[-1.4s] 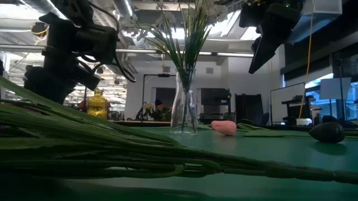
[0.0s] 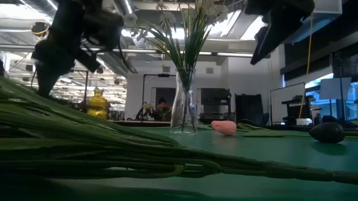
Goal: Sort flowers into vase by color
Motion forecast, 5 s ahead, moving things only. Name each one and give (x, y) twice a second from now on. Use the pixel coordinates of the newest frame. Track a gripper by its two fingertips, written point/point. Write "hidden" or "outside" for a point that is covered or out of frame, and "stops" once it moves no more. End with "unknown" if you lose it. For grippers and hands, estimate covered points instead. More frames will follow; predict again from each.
purple flower bunch: hidden hidden hidden (28, 20) (54, 14) (75, 10) (84, 11) (88, 12) (68, 6) hidden hidden
robot's left gripper: (45, 95)/(44, 95) (64, 53)/(64, 53) (42, 15)/(42, 15) (46, 6)/(46, 6) outside outside outside outside outside outside outside
robot's right gripper: (259, 56)/(253, 64) (250, 14)/(245, 32) outside outside outside outside outside outside outside outside outside

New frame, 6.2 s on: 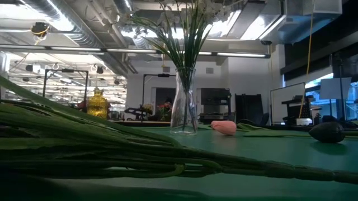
purple flower bunch: hidden hidden hidden hidden hidden hidden hidden hidden (115, 22) (108, 24) (98, 27)
robot's left gripper: outside outside outside outside outside outside outside outside (114, 8)/(115, 8) (116, 41)/(116, 40) (105, 53)/(106, 53)
robot's right gripper: outside outside outside outside outside outside outside outside outside outside/(210, 4) (214, 9)/(214, 21)

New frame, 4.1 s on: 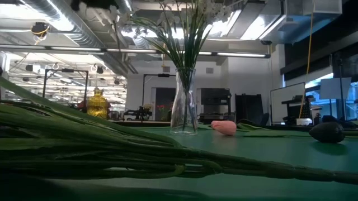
purple flower bunch: (115, 22) (106, 25) (99, 27) (99, 29) (100, 30) (101, 31) (102, 32) (106, 43) (111, 56) (111, 62) (110, 64)
robot's left gripper: (117, 10)/(118, 10) (113, 41)/(114, 41) (105, 54)/(105, 54) (99, 45)/(100, 45) (102, 56)/(103, 56) (105, 55)/(105, 55) (107, 51)/(107, 51) (108, 61)/(108, 61) (109, 76)/(110, 76) (107, 80)/(108, 80) (104, 87)/(105, 87)
robot's right gripper: outside outside/(211, 9) (215, 13)/(215, 24) (215, 16)/(215, 26) (214, 18)/(214, 29) (209, 30)/(209, 39) (209, 30)/(209, 40) (209, 31)/(209, 41) stops

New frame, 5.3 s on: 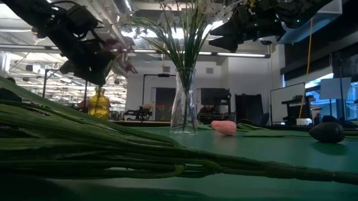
robot's left gripper: (99, 84)/(105, 83) (84, 73)/(93, 72) (68, 73)/(76, 67) (21, 73)/(29, 62) outside outside outside outside (63, 48)/(63, 48) (94, 29)/(94, 29) (88, 35)/(88, 35)

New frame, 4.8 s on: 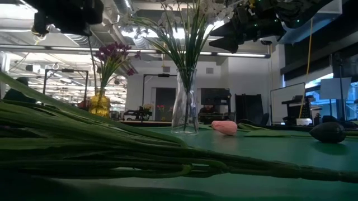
purple flower bunch: (111, 66) (111, 66) (111, 66) (111, 66) (111, 66) (111, 66) (111, 66) (111, 66) (109, 65) (108, 63) (106, 60)
yellow glass vase: (100, 106) (100, 106) (100, 106) (100, 106) (100, 106) (100, 106) (100, 106) (100, 106) (97, 105) (92, 104) (97, 104)
dark purple tulip: (91, 44) (92, 42) (115, 38) (133, 35) (117, 28) (106, 31) (102, 34) (100, 40) (99, 49) (98, 60) (96, 60)
robot's left gripper: (90, 34)/(90, 34) (90, 34)/(90, 34) (113, 32)/(113, 32) (142, 10)/(142, 10) (119, 30)/(119, 30) (108, 26)/(108, 26) (104, 32)/(104, 32) (103, 39)/(103, 39) (97, 57)/(97, 57) (99, 65)/(106, 65) (94, 61)/(104, 61)

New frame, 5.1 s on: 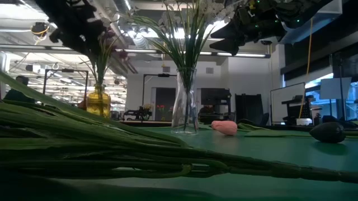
robot's left gripper: (90, 56)/(101, 55) (87, 38)/(97, 35) (87, 22)/(93, 12) (78, 13)/(83, 3) (96, 18)/(98, 7) (92, 22)/(93, 10) (93, 24)/(94, 12) stops
robot's right gripper: (211, 36)/(210, 46) (211, 36)/(210, 47) (211, 36)/(210, 46) (219, 39)/(219, 49) (226, 58)/(228, 66) (243, 81)/(241, 87) (269, 104)/(261, 109) (287, 125)/(280, 129) (278, 131)/(273, 133) (276, 130)/(270, 131) (276, 142)/(271, 141)

